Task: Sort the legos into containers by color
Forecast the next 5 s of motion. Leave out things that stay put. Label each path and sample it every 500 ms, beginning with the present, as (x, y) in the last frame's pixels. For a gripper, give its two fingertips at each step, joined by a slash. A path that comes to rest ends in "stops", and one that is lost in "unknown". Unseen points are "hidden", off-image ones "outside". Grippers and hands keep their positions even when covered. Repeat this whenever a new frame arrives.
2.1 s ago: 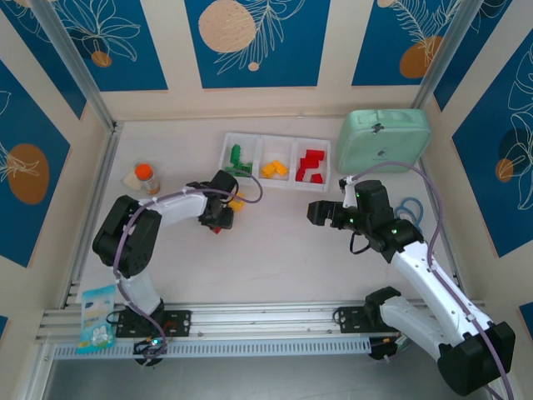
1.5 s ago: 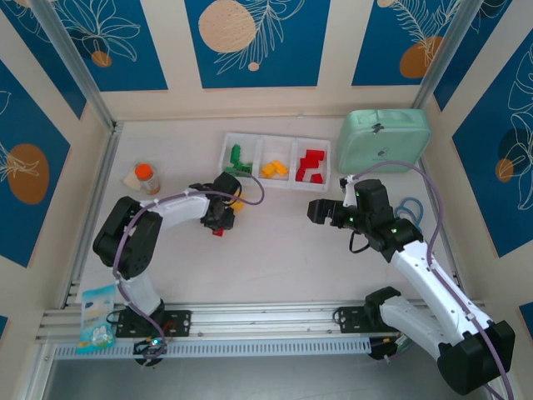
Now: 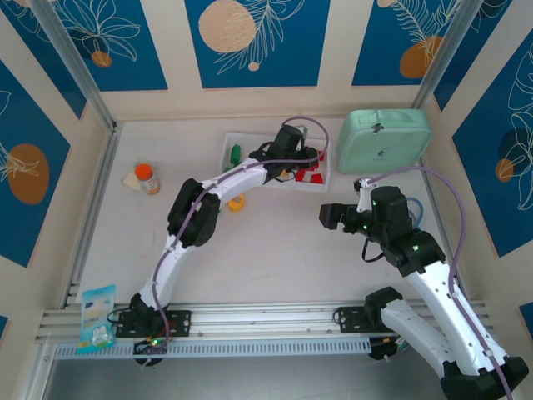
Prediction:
green lego brick: (214, 210) (214, 210) hidden hidden hidden hidden hidden hidden hidden (248, 153) (248, 153)
robot's left gripper: (308, 157)/(314, 157) (286, 156)/(312, 159) (224, 194)/(250, 199) (202, 212)/(222, 214) (205, 211)/(220, 212) (206, 209)/(214, 210) (209, 169)/(217, 168) (230, 149)/(237, 149) (228, 154)/(247, 151) (206, 182)/(229, 180) (211, 204)/(233, 199)
robot's right gripper: (325, 208)/(354, 208) (320, 210)/(348, 209) (313, 206)/(339, 204) (310, 205)/(337, 204) (312, 204)/(339, 204) (312, 204)/(340, 204) (311, 204)/(338, 204) (317, 205)/(345, 205) (319, 207)/(347, 207) (316, 206)/(344, 206) (310, 204)/(337, 204)

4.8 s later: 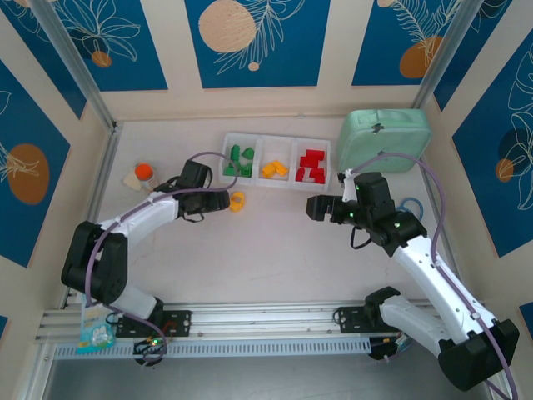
small yellow lego brick: hidden hidden (223, 198) hidden hidden hidden (281, 142) (282, 145) (282, 152) stops
robot's left gripper: (203, 205)/(224, 201) (211, 205)/(231, 199) (212, 197)/(228, 193) (212, 198)/(222, 195) (215, 201)/(222, 198) (226, 169)/(233, 166) (273, 141)/(280, 139) (278, 144)/(286, 142) (265, 151)/(288, 148) (226, 186)/(254, 189) (225, 207)/(245, 214)

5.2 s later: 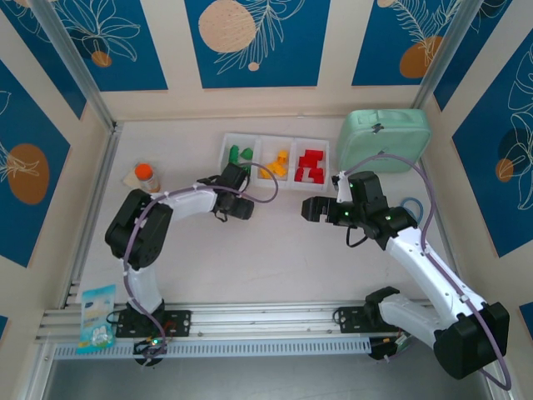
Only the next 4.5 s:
rounded yellow lego brick: hidden (238, 199) (244, 177) (257, 158) (270, 149) (270, 157) stops
robot's left gripper: (230, 205)/(247, 211) (235, 200)/(245, 203) (232, 192)/(242, 194) (251, 159)/(261, 160) (263, 155)/(273, 156) (250, 157)/(277, 160) (192, 164)/(225, 168) (141, 203)/(175, 200) (142, 210)/(174, 208) (155, 194)/(184, 195)
robot's right gripper: (305, 208)/(331, 210) (307, 208)/(333, 210) (309, 206)/(335, 209) (311, 205)/(337, 207) (313, 206)/(340, 208) (314, 208)/(341, 209) (320, 204)/(348, 203) (345, 189)/(375, 191) (336, 190)/(364, 189) (339, 187)/(366, 187)

